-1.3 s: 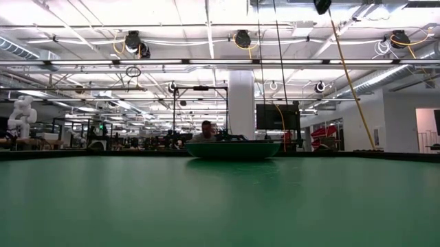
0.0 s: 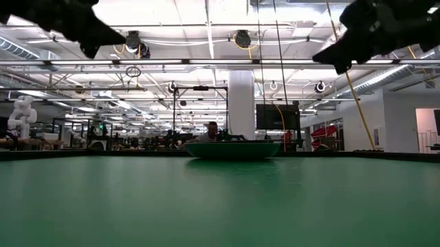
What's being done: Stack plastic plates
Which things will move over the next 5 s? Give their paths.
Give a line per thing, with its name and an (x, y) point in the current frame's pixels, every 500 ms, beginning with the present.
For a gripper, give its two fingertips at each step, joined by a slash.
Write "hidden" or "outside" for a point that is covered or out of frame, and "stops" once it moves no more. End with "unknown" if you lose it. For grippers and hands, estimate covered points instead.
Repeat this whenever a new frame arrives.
robot's left gripper: (126, 39)/(126, 39) (112, 58)/(111, 58) (98, 64)/(98, 64) (104, 61)/(104, 61) (104, 61)/(104, 61) (104, 62)/(104, 62) (104, 62)/(104, 62) (98, 59)/(98, 59) (101, 60)/(101, 60) (105, 57)/(105, 57) (105, 61)/(105, 61)
robot's right gripper: (313, 54)/(313, 54) (319, 75)/(319, 75) (328, 86)/(328, 86) (335, 87)/(335, 87) (336, 75)/(336, 75) (342, 73)/(342, 73) stops

